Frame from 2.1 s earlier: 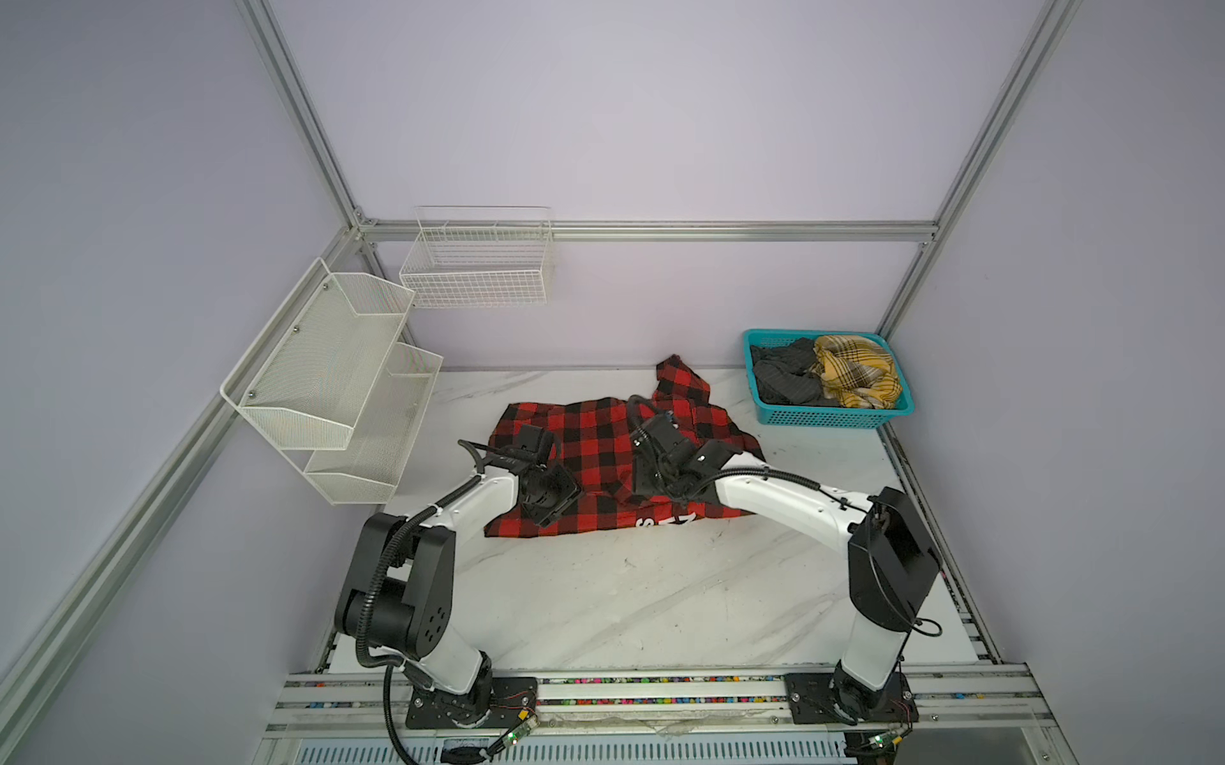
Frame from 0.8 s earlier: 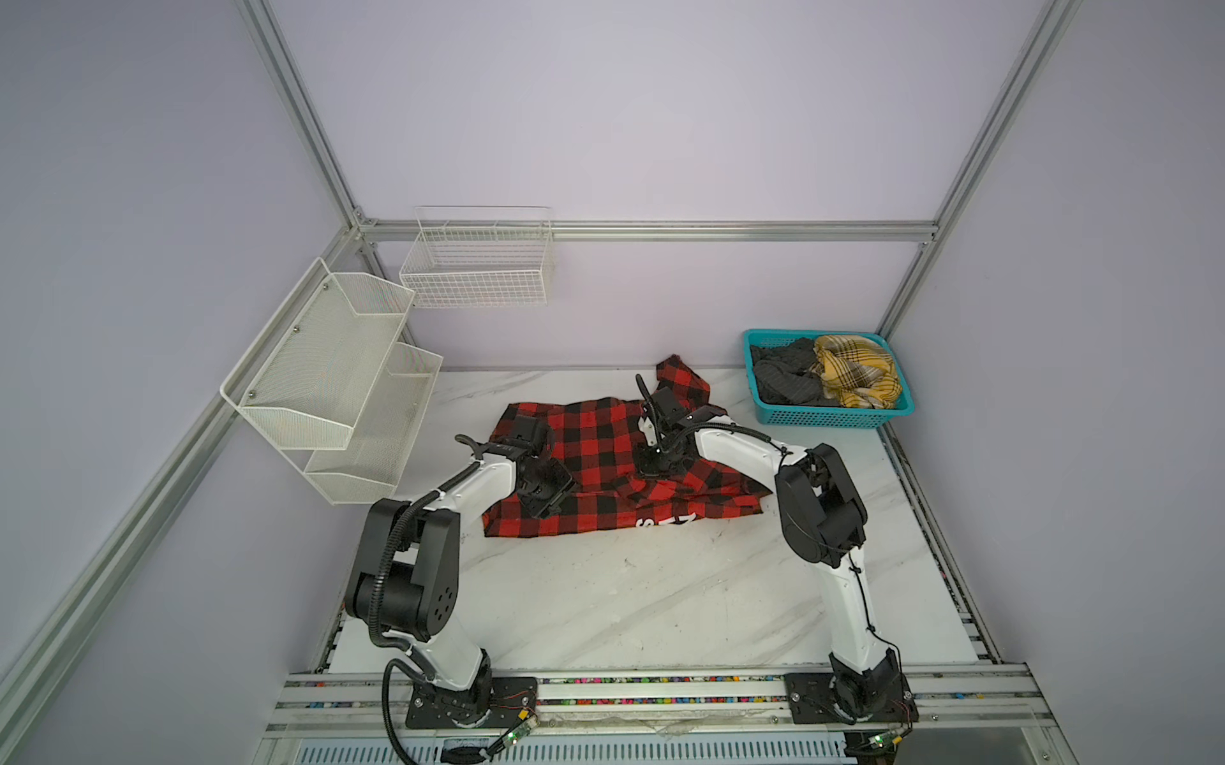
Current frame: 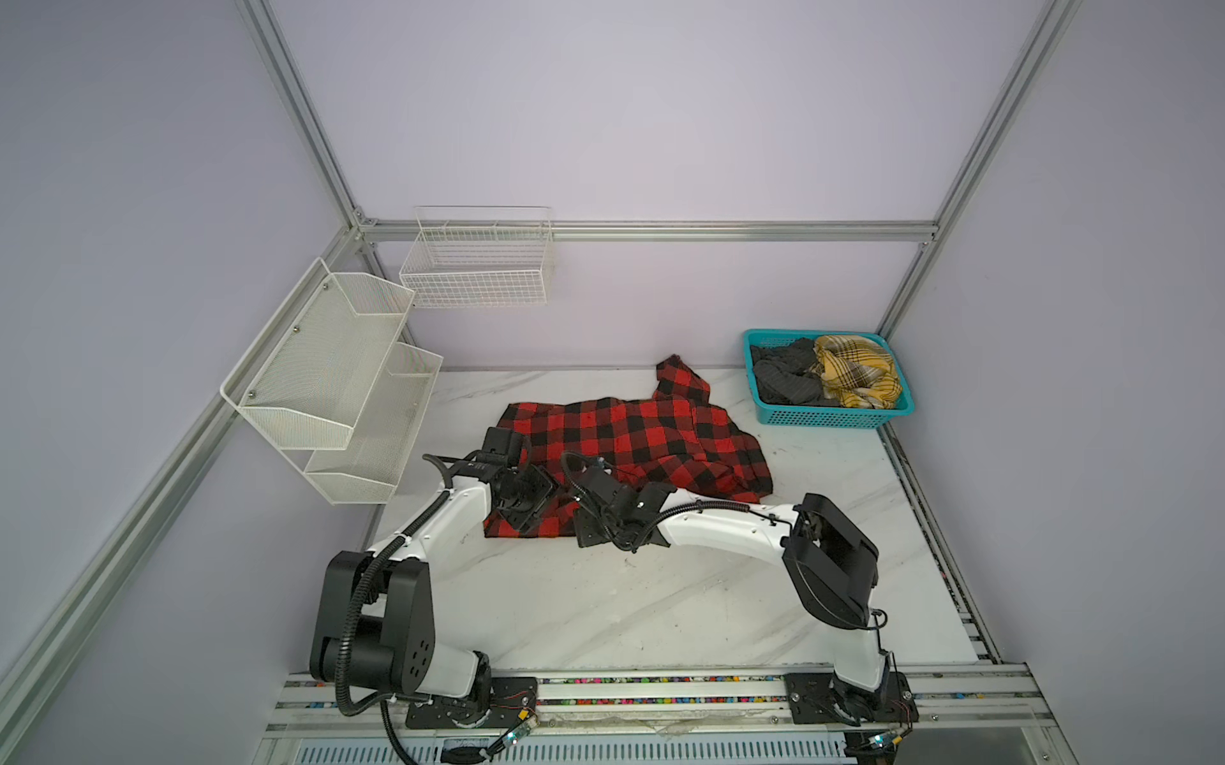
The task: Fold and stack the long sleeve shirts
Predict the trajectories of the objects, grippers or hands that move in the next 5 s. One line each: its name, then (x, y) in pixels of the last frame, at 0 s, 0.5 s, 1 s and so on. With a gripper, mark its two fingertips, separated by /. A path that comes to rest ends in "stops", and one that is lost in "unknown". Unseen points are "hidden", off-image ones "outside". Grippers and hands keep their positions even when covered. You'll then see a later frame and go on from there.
robot's left gripper: (543, 517)/(564, 492) (561, 543)/(581, 521) (576, 534)/(580, 530) (568, 485)/(569, 485) (527, 450)/(527, 449) (512, 444)/(512, 443) (500, 483)/(500, 483) (495, 509)/(495, 508) (490, 522)/(490, 522) (489, 508)/(489, 508) (466, 501)/(487, 482)
robot's right gripper: (577, 524)/(604, 519) (670, 451)/(687, 458) (672, 472)/(685, 478) (681, 460)/(708, 476) (681, 466)/(704, 490) (692, 456)/(708, 475) (693, 461)/(696, 464) (697, 456)/(697, 456) (699, 481)/(699, 481) (696, 477)/(696, 477) (699, 464)/(720, 478)

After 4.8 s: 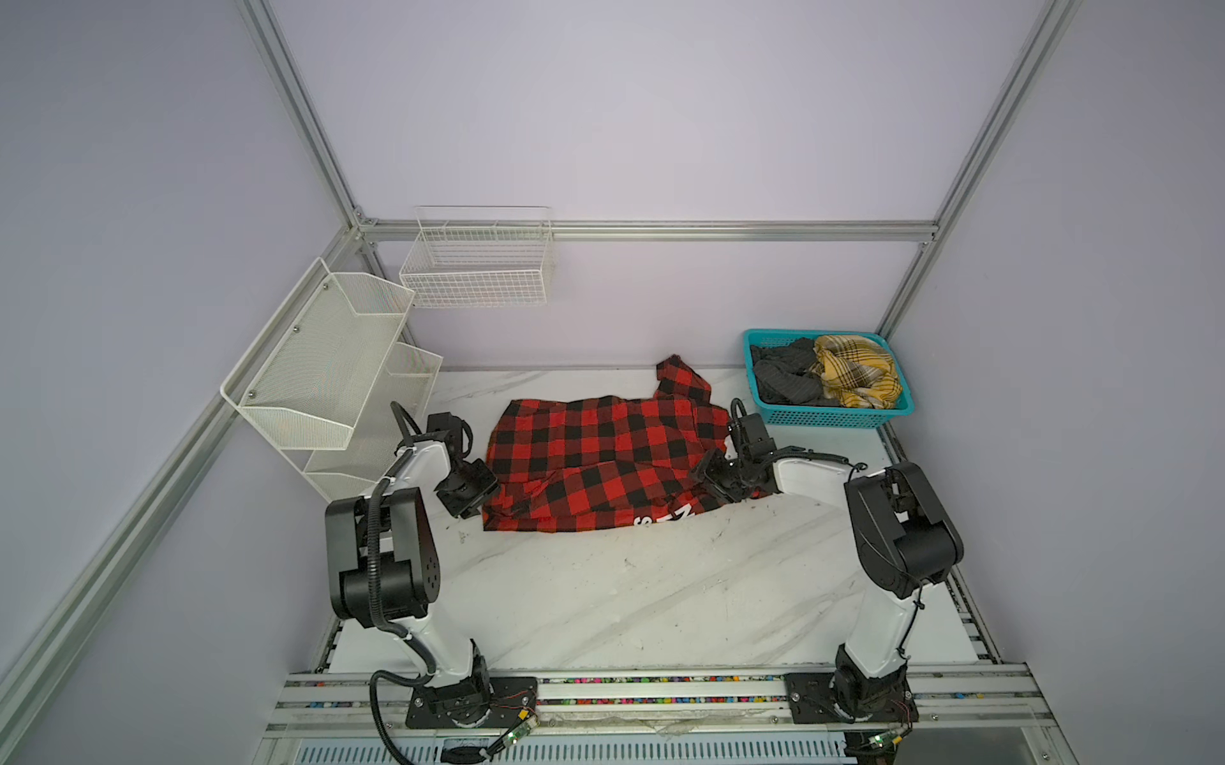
red and black plaid shirt: (622, 457) (622, 457) (622, 457) (611, 482) (609, 488) (609, 491) stops
robot's left gripper: (480, 510)/(496, 496) (506, 489)/(518, 479) (533, 507)/(537, 504) (509, 539)/(513, 536) (501, 474)/(515, 464) (508, 497)/(517, 491) (511, 515)/(533, 502) (477, 423)/(505, 411) (491, 445)/(513, 434) (500, 436)/(508, 432) (504, 429)/(504, 428)
robot's right gripper: (688, 475)/(704, 488) (705, 445)/(717, 450) (696, 478)/(721, 488) (696, 514)/(724, 523) (666, 432)/(684, 440) (660, 465)/(675, 470) (665, 478)/(681, 483) (660, 407)/(677, 415) (667, 417)/(682, 425) (670, 432)/(684, 439) (682, 391)/(702, 403)

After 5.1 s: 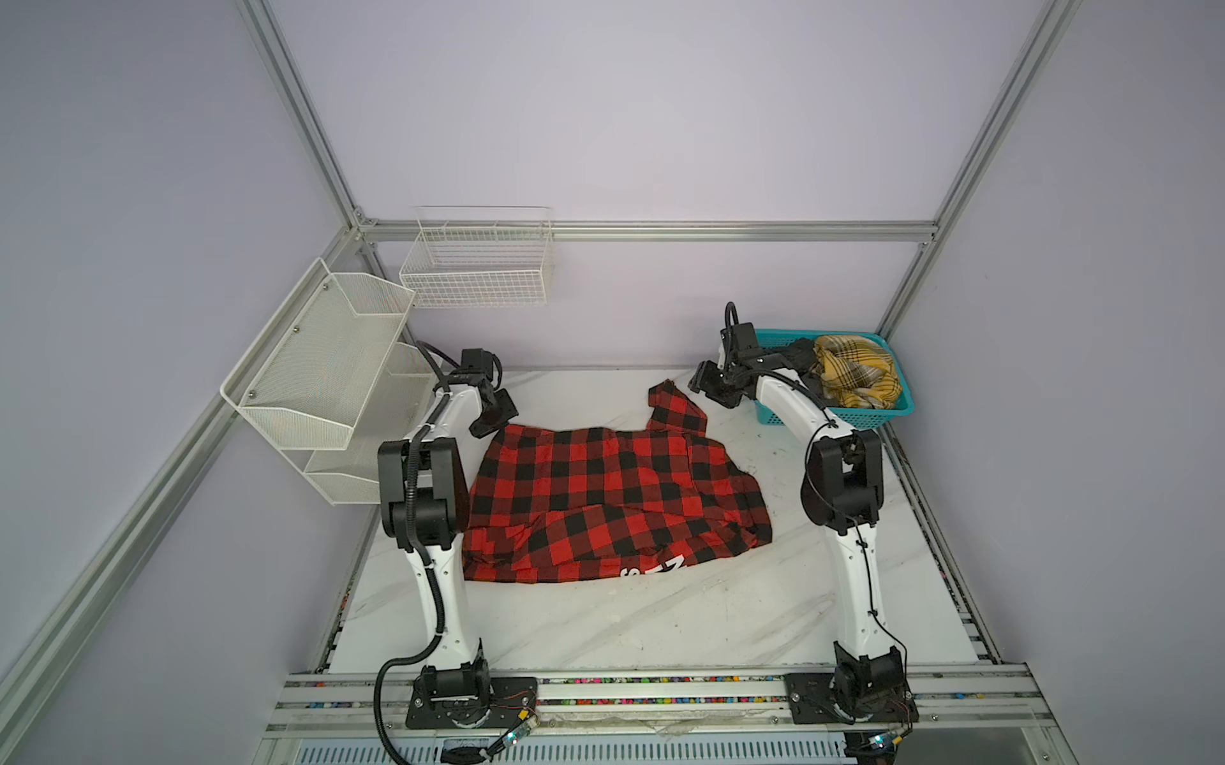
robot's right gripper: (687, 385)/(707, 395) (682, 420)/(704, 423) (712, 397)/(712, 397) (701, 387)/(723, 393) (705, 426)/(711, 427) (699, 423)/(703, 424) (696, 404)/(704, 406) (700, 387)/(718, 392) (698, 423)/(717, 426) (699, 413)/(700, 413) (703, 391)/(703, 391)

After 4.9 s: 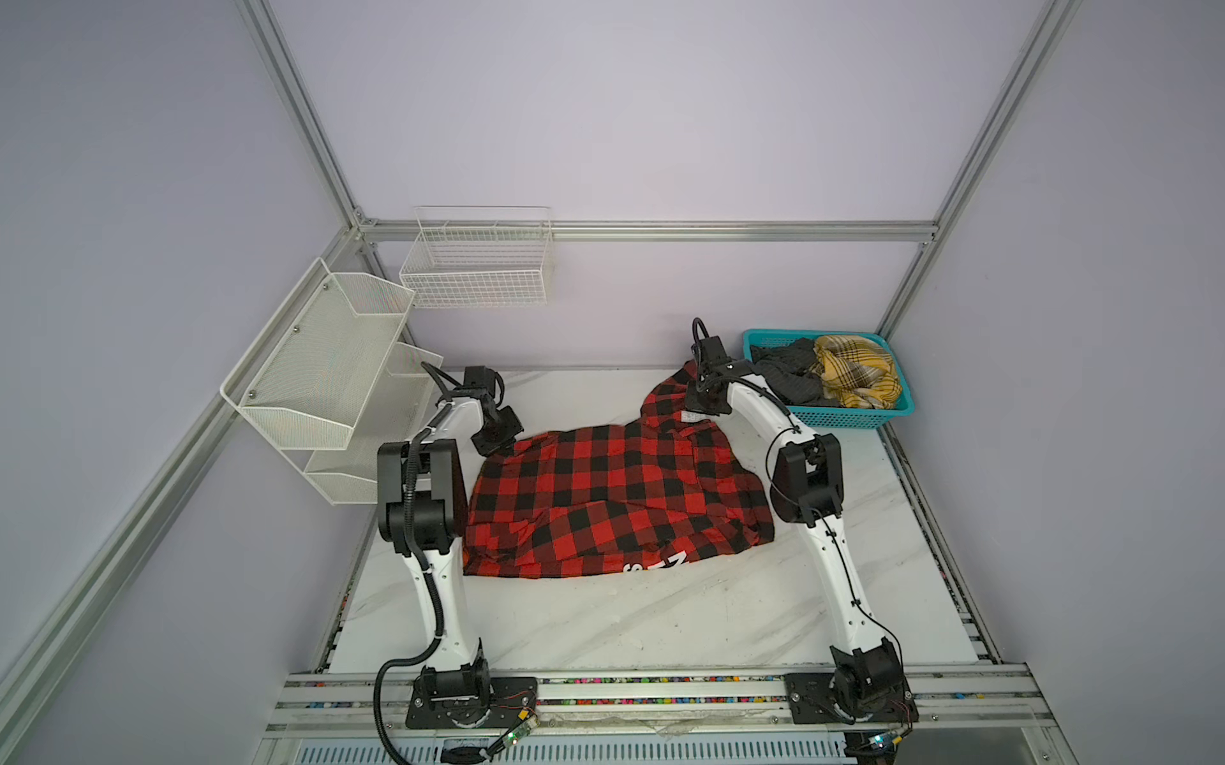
robot's left gripper: (511, 440)/(512, 440) (503, 435)/(503, 435) (491, 471)/(491, 470) (489, 476)/(489, 475) (490, 506)/(493, 503) (483, 485)/(496, 471) (517, 490)/(517, 490) (517, 487)/(517, 487) (522, 470)/(543, 452) (572, 438)/(594, 408) (619, 447)/(634, 418)
robot's right gripper: (700, 404)/(700, 405) (713, 389)/(713, 389) (720, 449)/(720, 449) (714, 479)/(714, 479) (714, 489)/(725, 491) (713, 402)/(738, 409) (696, 399)/(719, 402) (708, 409)/(708, 409) (686, 398)/(686, 398) (655, 423)/(655, 423) (638, 436)/(638, 436)

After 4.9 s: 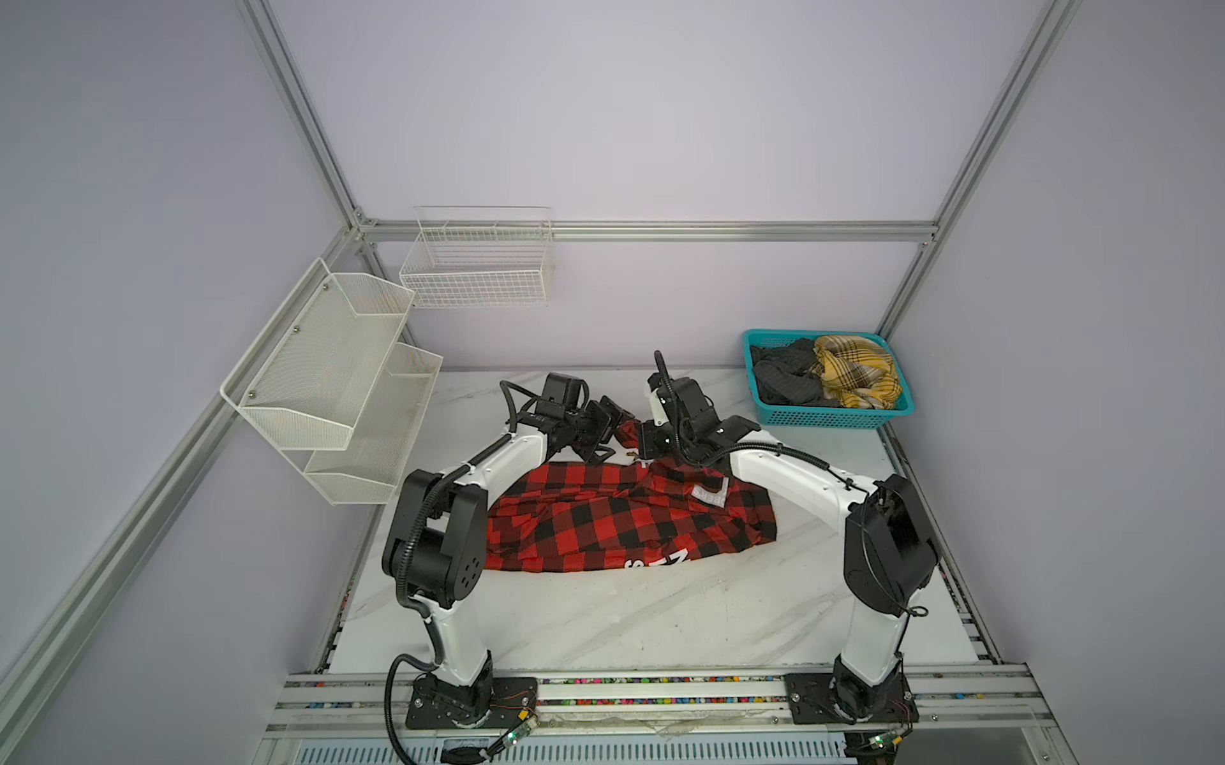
robot's left gripper: (615, 448)/(632, 415) (630, 431)/(639, 411) (637, 423)/(637, 422) (618, 382)/(618, 381) (604, 379)/(605, 379) (581, 390)/(582, 389) (538, 461)/(539, 461) (519, 474)/(519, 474) (508, 467)/(509, 466) (497, 470)/(497, 469) (487, 504)/(511, 488)
robot's right gripper: (639, 436)/(639, 436) (638, 442)/(638, 442) (635, 442)/(648, 440) (727, 452)/(747, 462) (724, 482)/(740, 492) (726, 488)/(726, 489) (727, 478)/(727, 478) (713, 479)/(724, 484) (704, 473)/(727, 483) stops

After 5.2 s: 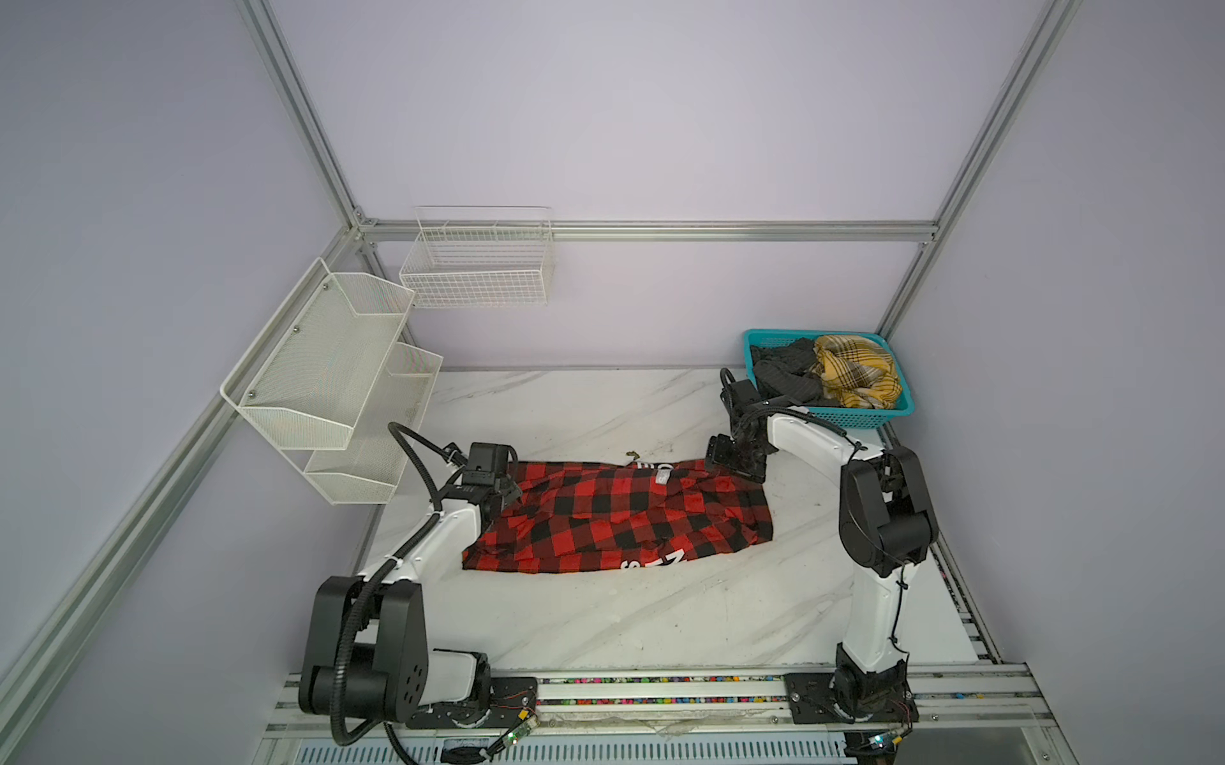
red and black plaid shirt: (614, 514) (614, 514) (614, 514) (614, 513) (614, 512) (614, 511) (623, 518) (626, 522) (612, 507) (598, 491) (601, 479)
robot's left gripper: (474, 506)/(502, 485) (477, 504)/(502, 485) (490, 503)/(501, 496) (485, 467)/(486, 466) (488, 489)/(488, 489) (488, 490)/(489, 489) (491, 493)/(492, 493) (483, 519)/(503, 503) (510, 470)/(528, 460) (526, 503)/(535, 497) (542, 498)/(559, 489)
robot's right gripper: (705, 470)/(737, 480) (667, 460)/(688, 461) (659, 472)/(669, 472) (654, 483)/(663, 482) (645, 488)/(663, 487) (681, 440)/(696, 442) (704, 487)/(713, 487) (698, 485)/(721, 485) (696, 557)/(707, 555) (685, 478)/(699, 480) (648, 473)/(662, 473)

